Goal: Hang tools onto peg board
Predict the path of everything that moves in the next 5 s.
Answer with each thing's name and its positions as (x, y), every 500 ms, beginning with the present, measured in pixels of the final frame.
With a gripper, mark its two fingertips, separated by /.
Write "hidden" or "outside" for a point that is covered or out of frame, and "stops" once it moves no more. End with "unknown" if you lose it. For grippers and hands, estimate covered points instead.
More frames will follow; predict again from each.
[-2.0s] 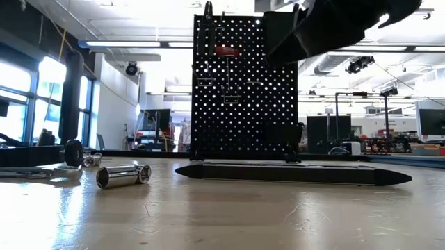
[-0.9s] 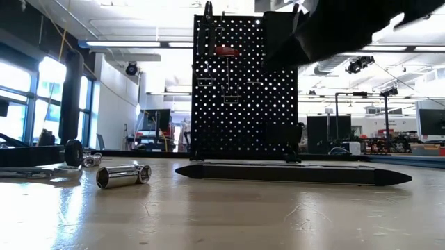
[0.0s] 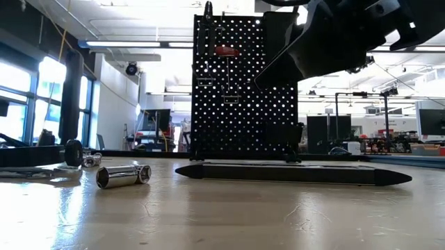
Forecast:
blue T-handle hex key: hidden (90, 183) (142, 182) (158, 182) (164, 182) (164, 181) (165, 180) (168, 179) (171, 178) (190, 173) (202, 171)
long chrome socket: (118, 177) (129, 175) (147, 170) (154, 169) (158, 169) (158, 170) (157, 170) (158, 170) (158, 169) (184, 167) (197, 166)
chrome socket: (140, 174) (146, 172) (172, 172) (207, 173) (222, 174) hidden hidden hidden hidden hidden hidden
long black tapered bar: (293, 174) (293, 174) (293, 174) (293, 174) (293, 174) (294, 174) (295, 174) (296, 174) (296, 174) (305, 174) (313, 174)
silver wrench: (36, 172) (47, 170) (55, 169) stops
robot's left gripper: outside (63, 195)/(63, 195) (147, 179)/(147, 179) (157, 162)/(157, 163) (140, 174)/(135, 176) (157, 169)/(156, 169) (153, 107)/(152, 107) (145, 103)/(145, 103) (135, 132)/(134, 132) (139, 132)/(139, 132) (134, 135)/(134, 135)
robot's right gripper: (256, 95)/(252, 96) (246, 76)/(243, 80) (248, 72)/(242, 80) (222, 137)/(221, 139) (201, 163)/(201, 162) (177, 209)/(185, 199) (199, 229)/(199, 228) (209, 232)/(209, 232) (207, 221)/(207, 221) (213, 208)/(213, 208) (226, 202)/(226, 202)

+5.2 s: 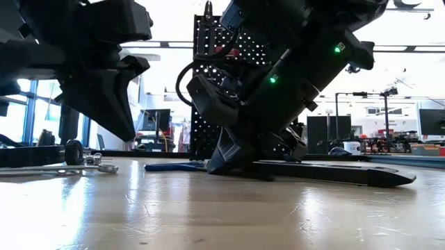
blue T-handle hex key: (207, 171) (231, 171) (235, 171) (235, 172) (235, 172) (235, 172) (235, 172) (231, 173) (228, 173) (224, 173) (224, 173)
long chrome socket: (201, 166) (229, 166) (235, 166) stops
long black tapered bar: (317, 174) (331, 174) (337, 174) stops
robot's left gripper: (132, 136)/(132, 136) (141, 133)/(141, 133) (148, 129)/(148, 130) (152, 130)/(151, 130) (156, 131)/(156, 131) (199, 115)/(197, 117) (201, 136)/(199, 137) (194, 149)/(194, 145) (185, 156)/(184, 150) stops
robot's right gripper: (226, 203)/(226, 203) (249, 179)/(249, 179) (249, 167)/(249, 167) (239, 158)/(239, 158) (239, 164)/(243, 164) (251, 168)/(263, 166) (254, 196)/(262, 194) (255, 194)/(256, 194) (246, 182)/(246, 182) (241, 180)/(242, 180) (238, 188)/(247, 185)

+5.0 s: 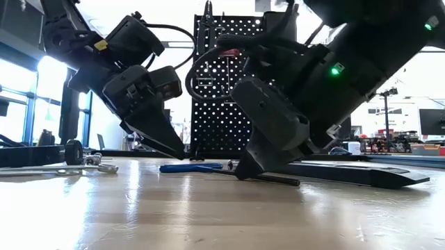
robot's left gripper: (184, 158)/(182, 150) (187, 173)/(186, 165) (186, 171)/(186, 162) (185, 169)/(184, 158) (185, 170)/(184, 158) (184, 170)/(183, 159) (189, 169)/(189, 157) (191, 165)/(191, 151) (187, 167)/(188, 153) (190, 162)/(189, 148) (173, 170)/(173, 158)
robot's right gripper: (238, 187)/(248, 184) (238, 188)/(238, 188) (227, 182)/(227, 182) (224, 176)/(224, 176) (260, 155)/(265, 154) (297, 188)/(300, 185) (270, 214)/(270, 214) (250, 209)/(250, 209) (253, 185)/(255, 182) (304, 173)/(304, 167) (310, 205)/(311, 201)

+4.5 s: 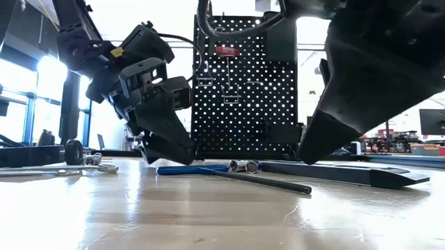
blue T-handle hex key: (225, 176) (222, 175) (219, 175) (217, 175) (217, 173) (224, 163) (219, 166) (214, 170) (213, 170) (211, 170) (208, 170)
robot's left gripper: (190, 162)/(189, 148) (173, 170)/(173, 158) (174, 170)/(173, 156) (179, 167)/(179, 151) (175, 164)/(175, 144) (190, 151)/(195, 128) (186, 152)/(192, 125) (185, 161)/(189, 142) (191, 142)/(193, 136) (197, 167)/(200, 159) (196, 169)/(199, 159)
robot's right gripper: (304, 173)/(304, 167) (310, 205)/(311, 201) (295, 212)/(295, 212) (278, 224)/(278, 224) (275, 223)/(275, 223) (271, 219)/(271, 219) (260, 208)/(260, 208) (257, 198)/(257, 198) (248, 187)/(255, 184) (232, 178)/(245, 175) (222, 170)/(236, 169)

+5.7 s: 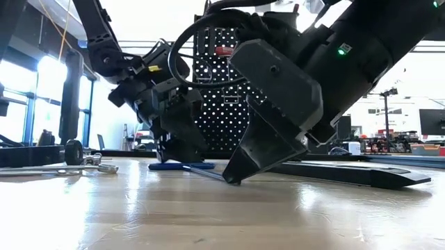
blue T-handle hex key: (197, 172) (200, 174) (200, 174) (202, 174) (205, 174) (214, 173) (217, 172) (214, 174) (214, 174) (212, 174) (208, 171)
robot's left gripper: (192, 177)/(194, 160) (184, 168)/(183, 143) (179, 168)/(178, 145) (187, 164)/(186, 142) (186, 165)/(186, 144) (174, 169)/(174, 148) (170, 168)/(169, 145) (170, 160)/(166, 137) (167, 160)/(162, 139) (166, 162)/(163, 142) (175, 163)/(174, 146)
robot's right gripper: (235, 210)/(235, 210) (233, 206)/(233, 206) (228, 197)/(228, 197) (220, 211)/(228, 206) (224, 206)/(225, 206) (240, 184)/(240, 184) (233, 163)/(233, 163) (238, 158)/(238, 158) (276, 177)/(282, 171) (265, 211)/(266, 211) (259, 175)/(259, 175)

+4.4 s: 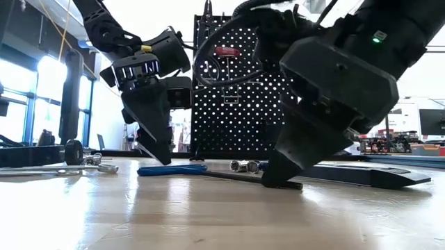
blue T-handle hex key: (213, 174) (209, 171) (207, 174) (207, 174) (207, 174) (196, 175) (171, 170) (163, 136) (171, 83) (179, 30) hidden
robot's left gripper: (166, 162)/(162, 142) (171, 162)/(169, 143) (187, 152)/(184, 132) (188, 128)/(170, 125) (212, 142)/(187, 146) (216, 168)/(194, 173) (212, 180)/(191, 186) (208, 182)/(208, 182) (219, 143)/(219, 143) (230, 1)/(230, 1) outside
robot's right gripper: (267, 213)/(269, 210) (262, 181)/(262, 181) (257, 170)/(257, 170) (258, 187)/(260, 184) (262, 173)/(268, 169) (276, 215)/(279, 212) (262, 184)/(262, 184) (244, 153)/(245, 153) (277, 86)/(282, 87) (304, 42)/(313, 54) (292, 11)/(302, 26)

